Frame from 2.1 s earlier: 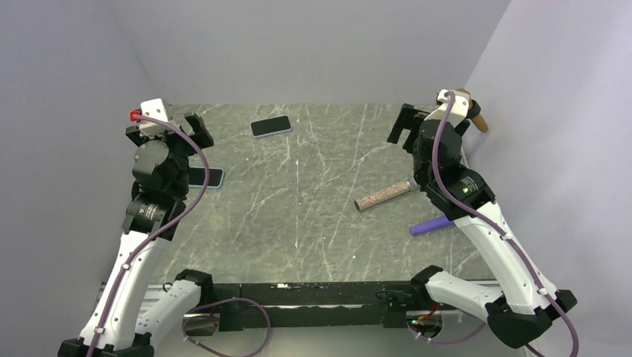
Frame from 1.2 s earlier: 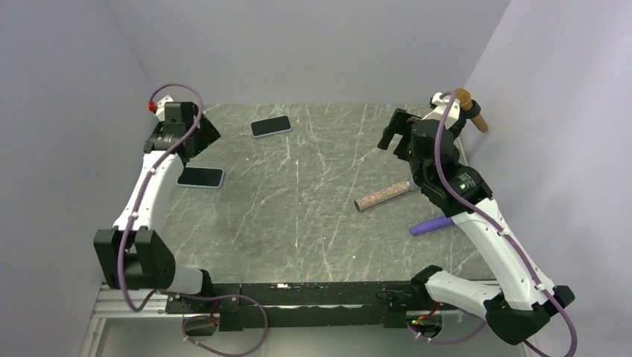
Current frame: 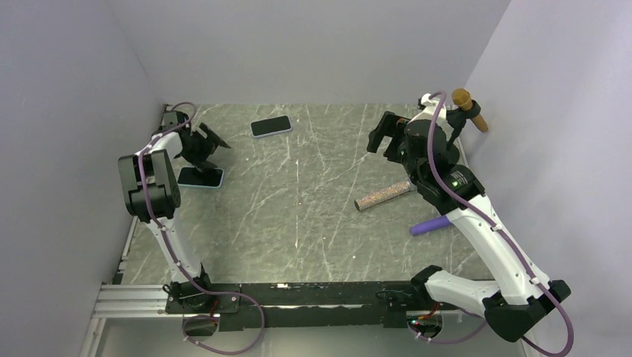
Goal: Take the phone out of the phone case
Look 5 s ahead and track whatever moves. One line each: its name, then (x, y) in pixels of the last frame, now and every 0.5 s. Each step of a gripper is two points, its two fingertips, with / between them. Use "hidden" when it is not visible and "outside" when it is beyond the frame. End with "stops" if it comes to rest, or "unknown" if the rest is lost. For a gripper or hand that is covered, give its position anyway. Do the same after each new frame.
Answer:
phone in light blue case: (200, 178) (191, 186) (189, 186) (189, 186) (189, 187) (190, 187) (190, 187) (190, 187) (190, 187) (192, 186) (195, 182)
robot's left gripper: (216, 166)/(229, 148) (208, 185)/(225, 168) (181, 183)/(204, 168) (177, 197)/(199, 180) (178, 193)/(199, 179) (190, 179)/(192, 178) (178, 194)/(198, 181) (181, 197)/(202, 180) (183, 198)/(201, 183) (183, 197)/(200, 183) (186, 190)/(204, 176)
robot's right gripper: (372, 133)/(404, 142) (377, 133)/(408, 143) (369, 139)/(400, 145) (366, 143)/(396, 145) (362, 142)/(393, 145) (361, 142)/(390, 146) (361, 141)/(391, 146) (361, 141)/(391, 146) (361, 141)/(390, 146) (359, 141)/(389, 146) (356, 142)/(385, 148)

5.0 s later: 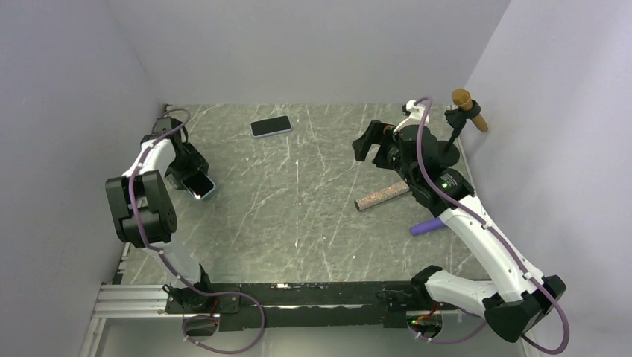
phone in light blue case: (196, 181) (239, 166) (268, 161) (269, 163) (274, 167) (274, 171) (275, 172) (283, 177) (312, 169) (335, 153) (335, 152)
robot's left gripper: (187, 188)/(205, 175) (236, 167)/(258, 163) (259, 165)/(279, 166) (261, 166)/(280, 167) (265, 170)/(284, 172) (265, 174)/(285, 177) (266, 175)/(286, 177) (266, 177)/(290, 180) (263, 157)/(283, 158) (302, 168)/(307, 170) (309, 174)/(310, 177)
robot's right gripper: (355, 142)/(384, 148) (339, 159)/(366, 162) (302, 177)/(321, 177) (291, 169)/(308, 171) (282, 138)/(294, 141) (282, 141)/(298, 145) (277, 156)/(285, 158) (282, 163)/(284, 163) (325, 158)/(326, 159) (346, 141)/(347, 141) (347, 140)/(348, 140)

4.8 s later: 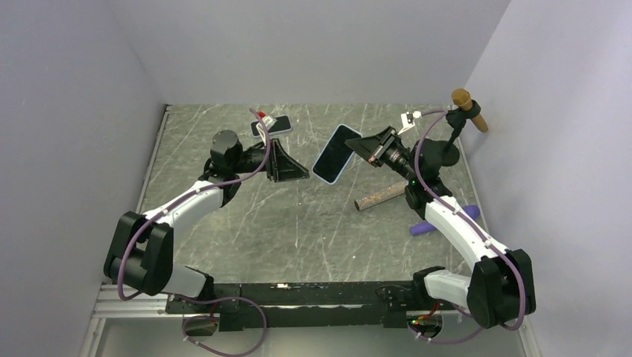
phone in light blue case: (337, 154) (333, 149) (332, 153) (332, 154) (327, 159) (324, 169) (337, 160) (333, 155) (318, 163) (319, 165) (323, 176)
robot's left gripper: (308, 172)/(309, 175) (310, 174)/(310, 176) (310, 175)/(311, 176) (310, 176)/(310, 176) (308, 183)/(308, 184) (312, 181)/(312, 181) (309, 174)/(310, 182) (311, 172)/(309, 181) (313, 178)/(313, 183) (315, 183)/(314, 184) (316, 195)/(316, 195)
robot's right gripper: (347, 141)/(348, 142) (345, 136)/(345, 136) (342, 139)/(342, 140) (341, 141)/(341, 141) (334, 143)/(333, 144) (322, 155)/(320, 156) (344, 141)/(344, 142) (343, 136)/(343, 137) (323, 145)/(323, 145) (323, 145)/(326, 144) (323, 159)/(324, 159)

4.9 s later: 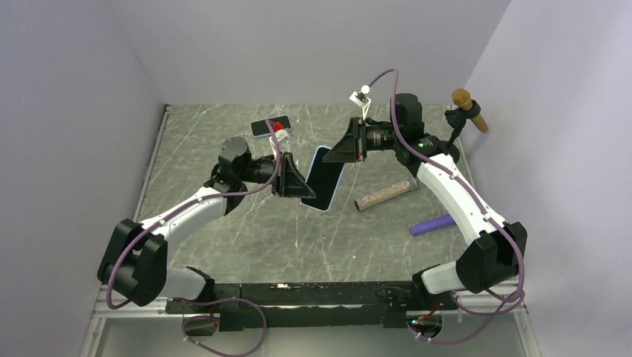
phone in light blue case: (323, 178) (323, 162) (324, 147) (323, 142) (318, 145) (316, 146) (311, 149) (307, 157) stops
robot's left gripper: (316, 194)/(316, 194) (314, 178)/(315, 187) (310, 173)/(310, 175) (309, 170)/(308, 170) (308, 170)/(307, 171) (307, 170)/(307, 171) (304, 173)/(304, 173) (301, 179)/(302, 180) (299, 179)/(300, 181) (298, 174)/(301, 179) (298, 175)/(298, 176)
robot's right gripper: (323, 159)/(324, 158) (333, 149)/(334, 150) (342, 130)/(342, 131) (339, 129)/(339, 130) (332, 133)/(332, 134) (332, 133)/(332, 134) (325, 136)/(325, 137) (319, 147)/(319, 149) stops

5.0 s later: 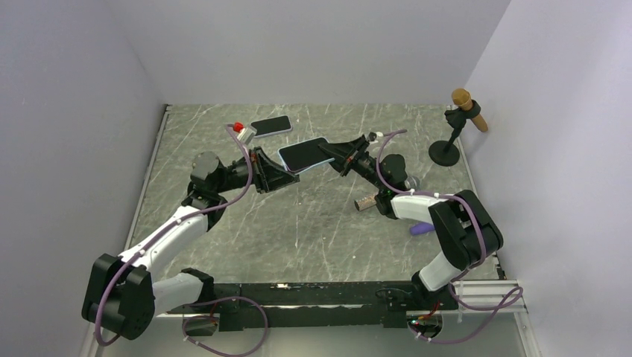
phone in light blue case: (306, 156) (308, 157) (323, 151) (335, 150) (339, 157) (338, 161) (336, 163) (333, 165) (332, 166) (331, 164) (327, 167)
robot's left gripper: (298, 175)/(298, 176) (294, 174)/(295, 174) (287, 161)/(295, 169) (290, 159)/(297, 167) (308, 173)/(308, 178) (312, 180)/(313, 183) (312, 183)/(312, 185) (312, 184)/(313, 186) (313, 184)/(313, 185) (312, 184)/(311, 185) (307, 190)/(306, 190)
robot's right gripper: (318, 146)/(317, 148) (320, 149)/(319, 152) (334, 143)/(333, 145) (353, 137)/(354, 138) (350, 144)/(351, 145) (347, 148)/(347, 148) (345, 149)/(346, 149) (344, 149)/(345, 150) (341, 152)/(342, 152) (338, 147)/(338, 148) (334, 149)/(333, 150)

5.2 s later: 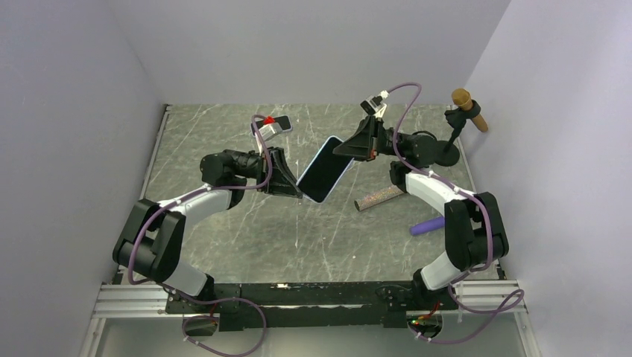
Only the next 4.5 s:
robot's left gripper: (305, 193)/(304, 194) (303, 199)/(303, 199) (303, 199)/(302, 200) (305, 195)/(303, 198) (304, 187)/(306, 194) (313, 187)/(313, 195) (312, 194)/(310, 201) stops
robot's right gripper: (332, 152)/(331, 153) (324, 152)/(323, 153) (318, 148)/(317, 150) (318, 145)/(317, 147) (326, 143)/(325, 143) (325, 149)/(324, 149) (324, 147)/(323, 147) (324, 147)/(323, 148) (321, 148)/(320, 149) (322, 153)/(321, 154)

